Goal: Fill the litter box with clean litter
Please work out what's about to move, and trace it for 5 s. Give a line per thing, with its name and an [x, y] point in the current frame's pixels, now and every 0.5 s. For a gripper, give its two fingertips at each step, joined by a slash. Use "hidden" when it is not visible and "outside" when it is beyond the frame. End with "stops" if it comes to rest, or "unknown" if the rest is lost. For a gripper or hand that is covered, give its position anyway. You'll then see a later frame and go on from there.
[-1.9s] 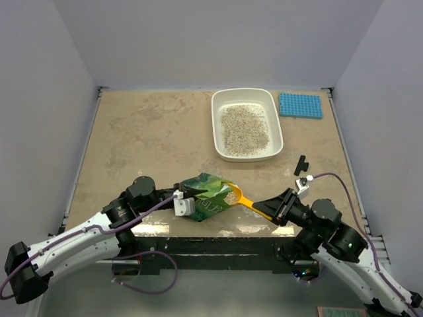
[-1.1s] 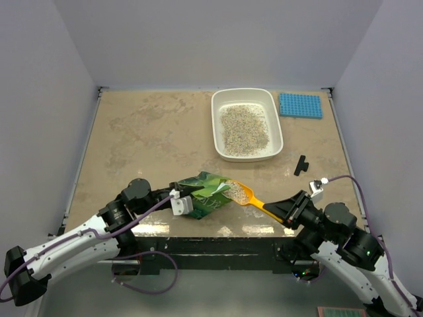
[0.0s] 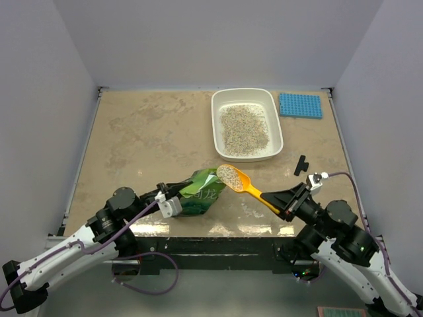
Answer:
green litter bag: [201, 192] [201, 190] [202, 190] [202, 190] [202, 189] [201, 188] [201, 188] [202, 188] [204, 185] [205, 172] [206, 161]
orange scoop: [247, 187] [248, 169] [252, 155] [249, 134] [247, 111] [258, 119] [285, 112] hidden [307, 157] stops
robot's left gripper: [192, 181]/[192, 181] [190, 179]/[190, 180] [190, 180]/[191, 180] [190, 180]/[190, 180] [190, 179]/[190, 179] [188, 177]/[189, 177] [188, 176]/[189, 176] [189, 178]/[189, 178] [195, 179]/[195, 179] [210, 161]/[210, 162] [200, 143]/[200, 143]
robot's right gripper: [260, 195]/[260, 197] [260, 178]/[260, 181] [258, 163]/[258, 166] [255, 157]/[256, 161] [242, 113]/[247, 114] [254, 130]/[259, 128] [298, 121]/[303, 122] [294, 144]/[299, 145] [290, 137]/[305, 144] [278, 131]/[295, 133] [259, 166]/[272, 160]

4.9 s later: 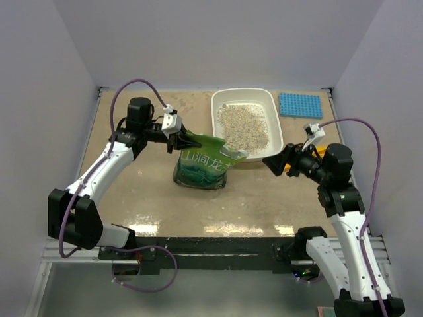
green litter bag: [206, 161] [205, 162] [204, 162] [204, 162] [204, 162] [207, 162] [208, 176] [209, 182] stops
robot's left gripper: [202, 144]/[202, 144] [199, 148]/[199, 148] [196, 149]/[196, 149] [196, 149]/[196, 149] [196, 149]/[196, 149] [193, 145]/[193, 145] [193, 167]/[193, 168] [194, 171]/[194, 172] [194, 174]/[194, 174] stops
robot's right gripper: [263, 159]/[277, 154] [251, 165]/[261, 154] [238, 167]/[245, 150] [232, 176]/[236, 158] [232, 164]/[232, 163] [236, 154]/[236, 154] [241, 162]/[241, 162] [239, 173]/[248, 156] [237, 182]/[240, 163] [235, 180]/[237, 166] [233, 176]/[233, 176]

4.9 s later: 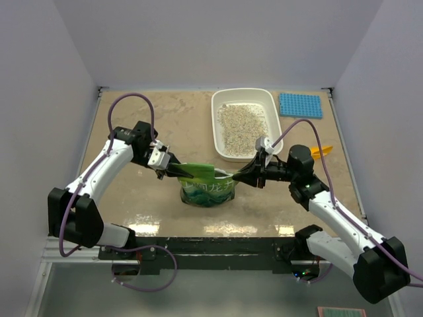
green litter bag: [208, 185] [208, 184] [210, 184] [211, 184] [211, 184] [212, 183] [212, 182] [212, 181] [213, 186] [214, 182] [215, 180]
robot's left gripper: [194, 176]/[194, 176] [198, 168]/[188, 194] [192, 166]/[185, 191] [192, 154]/[186, 174] [170, 130]/[169, 159] [161, 124]/[163, 156] [176, 127]/[175, 157] [173, 119]/[187, 143] [171, 129]/[189, 148] [171, 159]/[185, 181] [177, 165]/[189, 185]
robot's right gripper: [233, 177]/[233, 176] [236, 184]/[236, 184] [239, 186]/[239, 186] [239, 185]/[239, 185] [240, 185]/[240, 185] [240, 184]/[240, 184] [240, 183]/[240, 183] [240, 182]/[240, 182] [241, 181]/[241, 181] [243, 178]/[243, 178] [243, 177]/[243, 177]

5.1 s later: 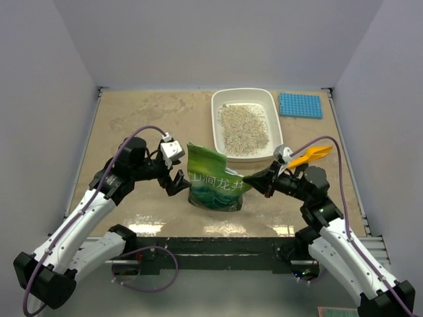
green litter bag: [215, 180] [216, 181] [217, 184] [217, 184] [216, 188] [215, 197] stops
robot's left gripper: [180, 163]/[191, 184] [197, 160]/[201, 179] [198, 169]/[198, 170] [199, 172]/[199, 172] [196, 183]/[196, 183] [190, 201]/[190, 201] [189, 210]/[189, 210] [189, 208]/[189, 208] [190, 204]/[190, 204] stops
robot's right gripper: [244, 178]/[244, 178] [244, 180]/[244, 180] [245, 183]/[245, 183] [244, 184]/[244, 184] [242, 193]/[242, 193] [244, 203]/[244, 203] [250, 193]/[255, 193] [242, 174]/[249, 161] [202, 210]/[209, 191] [213, 215]/[219, 198] [210, 219]/[215, 202]

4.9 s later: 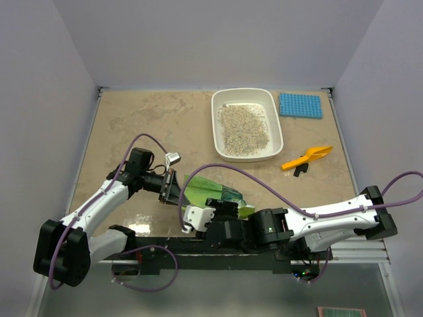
green litter bag: [216, 199] [216, 200] [215, 200] [218, 199] [224, 202] [227, 205] [227, 207] [227, 208] [225, 208] [213, 203] [207, 204]
robot's left gripper: [190, 204]/[190, 204] [190, 205]/[190, 205] [190, 205]/[190, 205] [190, 203]/[191, 203] [182, 169]/[186, 180] [197, 181]/[198, 199] [208, 185]/[208, 206] [213, 192]/[212, 208] [214, 197]/[214, 197] [202, 192]/[202, 192] [196, 195]/[196, 196]
robot's right gripper: [210, 219]/[215, 201] [209, 224]/[212, 207] [210, 214]/[213, 199] [211, 208]/[211, 208] [222, 201]/[222, 201] [222, 208]/[222, 208] [223, 207]/[223, 207] [224, 207]/[224, 207] [229, 206]/[230, 200] [230, 189]/[233, 172] [237, 200]/[237, 184]

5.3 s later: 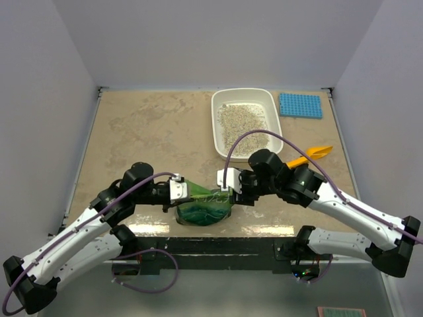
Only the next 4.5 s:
green litter bag: [204, 205] [204, 205] [205, 207] [209, 206] [212, 204] [212, 203] stops
robot's left gripper: [193, 198]/[193, 198] [193, 199]/[193, 199] [199, 195]/[199, 203] [206, 197]/[206, 197] [204, 193]/[204, 193] stops
robot's right gripper: [232, 198]/[232, 183] [223, 204]/[221, 194] [221, 200]/[221, 200] [227, 202]/[227, 202] [238, 166]/[252, 148] [303, 141]/[319, 146] [304, 164]/[312, 171] [306, 165]/[311, 170] [306, 164]/[310, 169] [304, 164]/[306, 166]

